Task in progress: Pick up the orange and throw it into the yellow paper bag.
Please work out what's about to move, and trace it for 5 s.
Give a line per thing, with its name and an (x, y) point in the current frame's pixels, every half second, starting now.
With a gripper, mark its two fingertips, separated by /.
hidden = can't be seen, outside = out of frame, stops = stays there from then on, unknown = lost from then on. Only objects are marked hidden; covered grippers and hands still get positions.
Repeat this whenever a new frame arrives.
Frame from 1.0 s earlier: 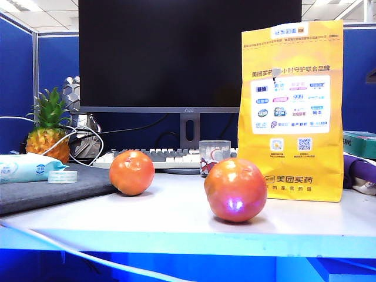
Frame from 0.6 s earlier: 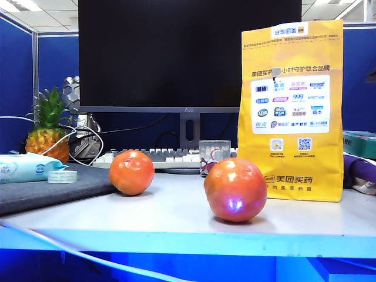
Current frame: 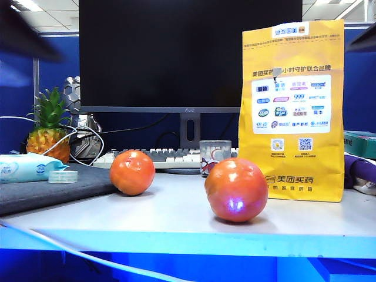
orange fruit: (236, 190) (236, 190) (235, 190) (231, 189) (216, 165) (191, 42) (236, 4) (288, 0) (290, 2) hidden hidden
robot's left gripper: (17, 81)/(53, 59) (74, 74)/(104, 59) (96, 79)/(124, 64) (97, 80)/(125, 65) (98, 85)/(126, 71) (102, 74)/(131, 62) outside outside outside outside outside
robot's right gripper: (352, 47)/outside (293, 88)/(335, 112) (236, 131)/(274, 142) (218, 183)/(256, 188) (207, 169)/(235, 174) (178, 26)/(204, 41) outside outside outside (276, 4)/(309, 4) outside

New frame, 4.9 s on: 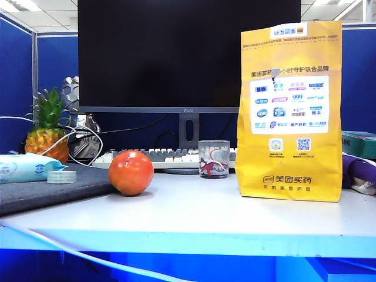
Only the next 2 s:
robot's left gripper: outside outside outside outside/(9, 66) outside/(9, 101)
robot's right gripper: outside outside (354, 55)/outside (364, 43)/outside (363, 59)/outside

